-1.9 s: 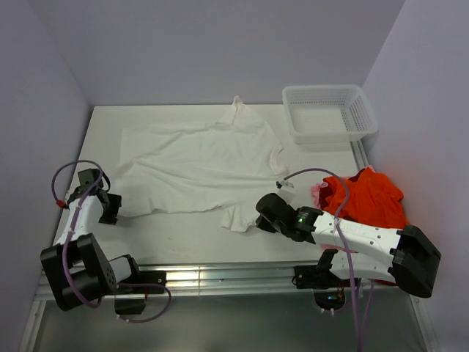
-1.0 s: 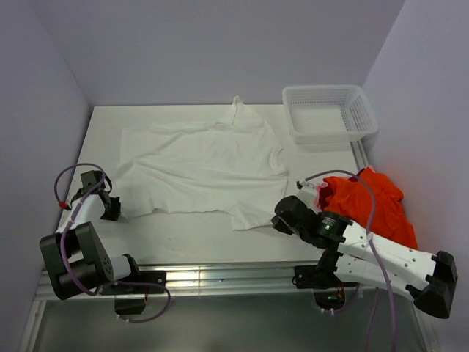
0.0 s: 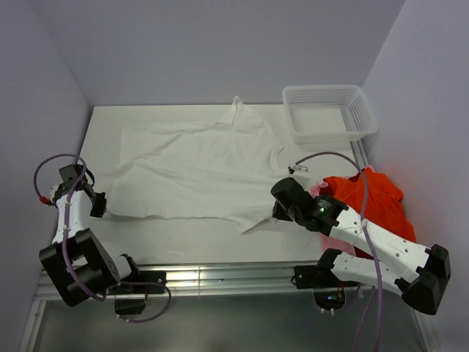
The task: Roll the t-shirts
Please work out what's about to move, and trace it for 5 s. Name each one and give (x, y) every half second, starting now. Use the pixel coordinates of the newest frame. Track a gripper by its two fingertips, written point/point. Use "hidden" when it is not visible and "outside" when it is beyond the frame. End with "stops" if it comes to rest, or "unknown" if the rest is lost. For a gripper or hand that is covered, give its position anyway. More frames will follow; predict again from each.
white t-shirt: (203, 169) (202, 169) (202, 168) (202, 165) (202, 161) (202, 160) stops
robot's left gripper: (103, 210)/(103, 210) (98, 206)/(98, 206) (99, 204)/(99, 204) (100, 198)/(100, 198) (99, 194)/(99, 194) (97, 189)/(97, 189) (101, 185)/(101, 185) (101, 181)/(101, 181) (104, 180)/(104, 180) (105, 177)/(105, 177) (108, 177)/(110, 166)
robot's right gripper: (275, 209)/(275, 209) (271, 199)/(271, 199) (270, 183)/(270, 183) (273, 173)/(273, 173) (274, 164)/(274, 164) (273, 157)/(273, 157) (272, 155)/(272, 155) (271, 148)/(271, 148) (271, 147)/(271, 147) (267, 143)/(267, 143) (267, 139)/(267, 139)

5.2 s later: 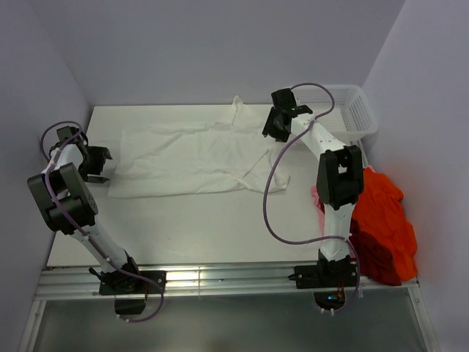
robot's left gripper: (108, 179)/(110, 160) (96, 167)/(102, 144) (115, 198)/(123, 176) (118, 196)/(125, 175) (119, 198)/(128, 178) (118, 198)/(127, 178) (119, 199)/(128, 179) (118, 198)/(127, 178) (117, 197)/(126, 177) (117, 197)/(126, 177) (122, 204)/(130, 184)
robot's right gripper: (266, 136)/(276, 140) (275, 159)/(285, 164) (273, 182)/(282, 185) (276, 184)/(276, 184) (280, 178)/(287, 180) (281, 179)/(290, 182) (284, 189)/(285, 189) (285, 181)/(294, 184) (279, 186)/(288, 192) (276, 182)/(281, 187) (285, 185)/(285, 185)

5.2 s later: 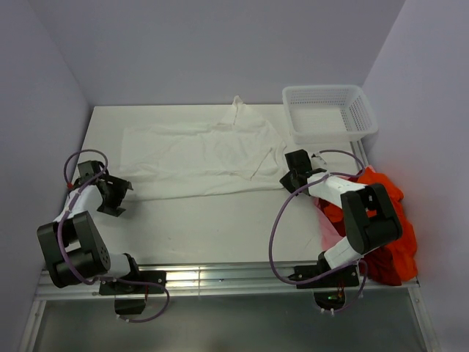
white t-shirt: (203, 156) (204, 157) (204, 157) (206, 159) (208, 162) (210, 165) (214, 170) (215, 173) stops
robot's left gripper: (124, 208)/(131, 190) (121, 206)/(124, 196) (123, 199)/(123, 199) (121, 189)/(121, 189) (118, 199)/(118, 199) (120, 206)/(120, 206) (120, 209)/(120, 209) (119, 214)/(119, 213) (108, 209)/(113, 194) (100, 161)/(112, 139) (116, 143)/(124, 126)
robot's right gripper: (286, 185)/(286, 185) (286, 184)/(286, 184) (287, 185)/(287, 185) (285, 165)/(285, 165) (288, 189)/(288, 189) (291, 201)/(291, 201) (295, 210)/(295, 210) (295, 213)/(299, 217) (294, 205)/(303, 212) (283, 167)/(301, 178) (270, 128)/(284, 136)

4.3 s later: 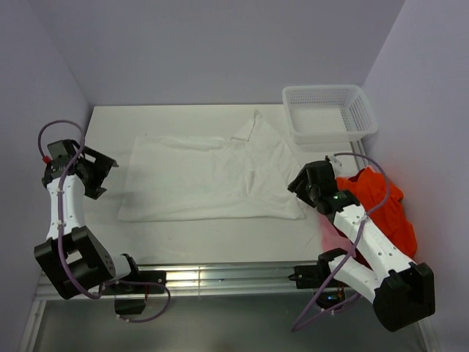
robot's left gripper: (105, 189)/(116, 167) (105, 146)/(116, 126) (122, 138)/(129, 122) (134, 139)/(141, 126) (136, 141)/(142, 128) (136, 141)/(143, 128) (137, 140)/(143, 127) (137, 141)/(143, 128) (136, 141)/(139, 136) (139, 139)/(139, 139) (134, 131)/(134, 131)
robot's right gripper: (290, 186)/(302, 194) (277, 145)/(293, 153) (260, 120)/(272, 126) (249, 110)/(260, 115) (256, 114)/(263, 121) (252, 112)/(259, 119) (253, 111)/(255, 113) (254, 114)/(254, 114) (255, 116)/(255, 116) (258, 110)/(258, 110) (262, 109)/(262, 109)

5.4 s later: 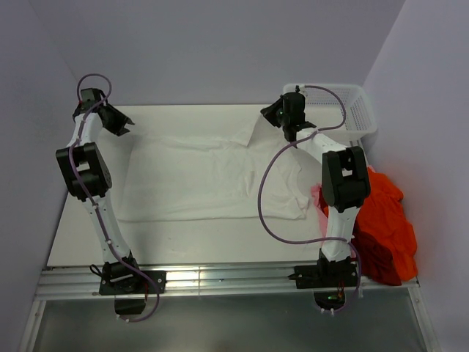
robot's left gripper: (130, 130)/(134, 124) (133, 141)/(137, 134) (135, 141)/(140, 134) (139, 137)/(139, 137) (135, 133)/(135, 133) (132, 126)/(132, 125) (120, 133)/(124, 125) (137, 128)/(143, 121) (145, 132)/(145, 132) (142, 135)/(142, 135) (140, 139)/(141, 139)
robot's right gripper: (262, 111)/(262, 111) (261, 113)/(261, 113) (261, 117)/(261, 117) (261, 117)/(261, 117) (265, 115)/(265, 115) (273, 115)/(273, 115) (277, 118)/(277, 118) (275, 118)/(275, 118) (274, 119)/(274, 119) (275, 120)/(275, 120) (279, 132)/(279, 132)

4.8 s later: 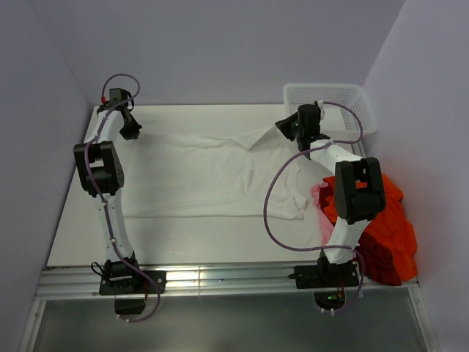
robot's left gripper: (137, 138)/(137, 138) (143, 135)/(148, 132) (148, 122)/(154, 117) (180, 126)/(191, 123) (178, 138)/(189, 133) (179, 136)/(188, 129) (180, 130)/(187, 123) (178, 138)/(185, 131) (178, 131)/(184, 125) (166, 129)/(173, 123) (149, 133)/(155, 126)
robot's right gripper: (277, 124)/(277, 124) (283, 132)/(283, 132) stops

